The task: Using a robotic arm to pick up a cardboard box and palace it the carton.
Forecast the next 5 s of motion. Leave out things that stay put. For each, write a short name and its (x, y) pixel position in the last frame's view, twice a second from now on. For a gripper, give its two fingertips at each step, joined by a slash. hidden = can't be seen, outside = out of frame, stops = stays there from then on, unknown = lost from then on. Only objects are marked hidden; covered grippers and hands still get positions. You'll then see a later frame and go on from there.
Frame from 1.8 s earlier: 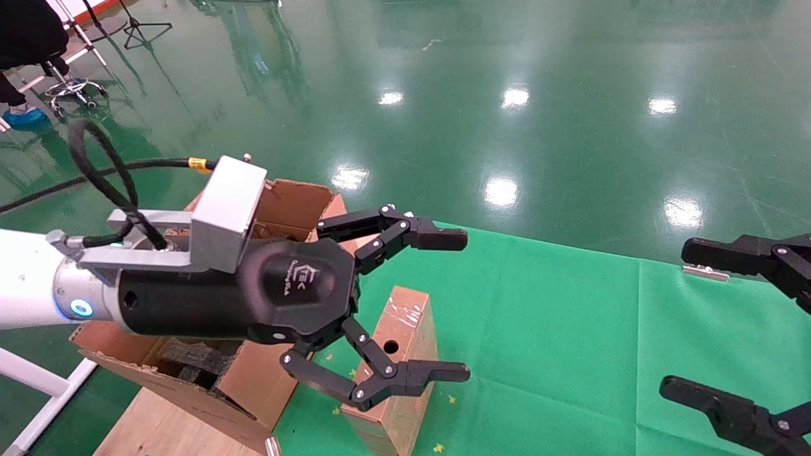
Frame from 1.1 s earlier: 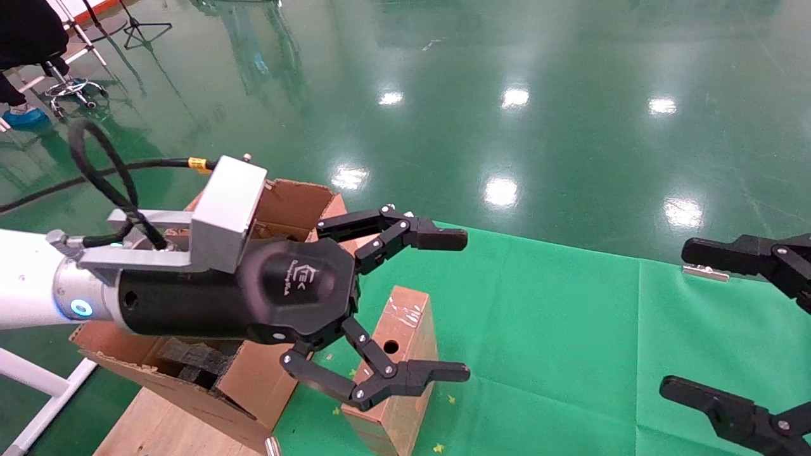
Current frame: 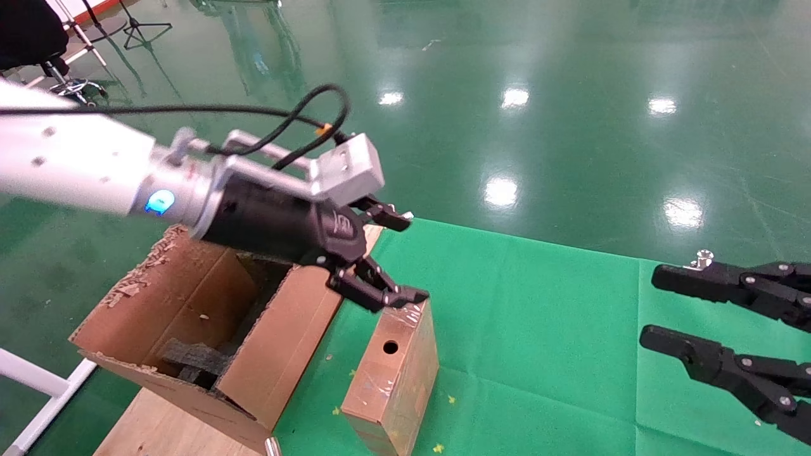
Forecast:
small brown cardboard box: (392, 375) (392, 375) (392, 375) (392, 375) (392, 375) (389, 356) (378, 261) (356, 191) (293, 223) (229, 255) (192, 279)
robot's left gripper: (423, 311)/(417, 247) (420, 310)/(395, 265) (410, 371)/(382, 323) (416, 384)/(387, 336) (418, 385)/(389, 338) (418, 383)/(392, 341) (414, 348)/(397, 322) (330, 170)/(319, 157) (202, 202)/(192, 192) (189, 239)/(179, 232) (204, 232)/(194, 227)
robot's right gripper: (782, 388)/(792, 307) (772, 357)/(776, 328) (772, 345)/(773, 338) (772, 345)/(773, 338) (772, 346)/(773, 337) (773, 360)/(778, 325) (785, 392)/(796, 305) (806, 423)/outside outside stops

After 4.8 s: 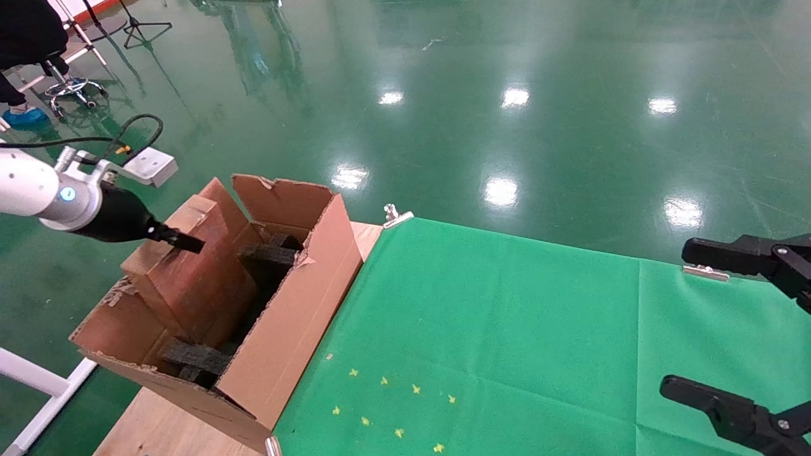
small brown cardboard box: (191, 274) (194, 287) (197, 300) (207, 309) (231, 325) stops
robot's left gripper: (200, 233)/(189, 227) (205, 249)/(194, 245) (204, 288)/(194, 284) (206, 293)/(192, 288) (211, 270)/(184, 259) (246, 201)/(213, 179) (283, 211)/(253, 187) (358, 244)/(334, 212) (416, 274)/(399, 230) (456, 311)/(446, 241) (462, 362)/(462, 251)

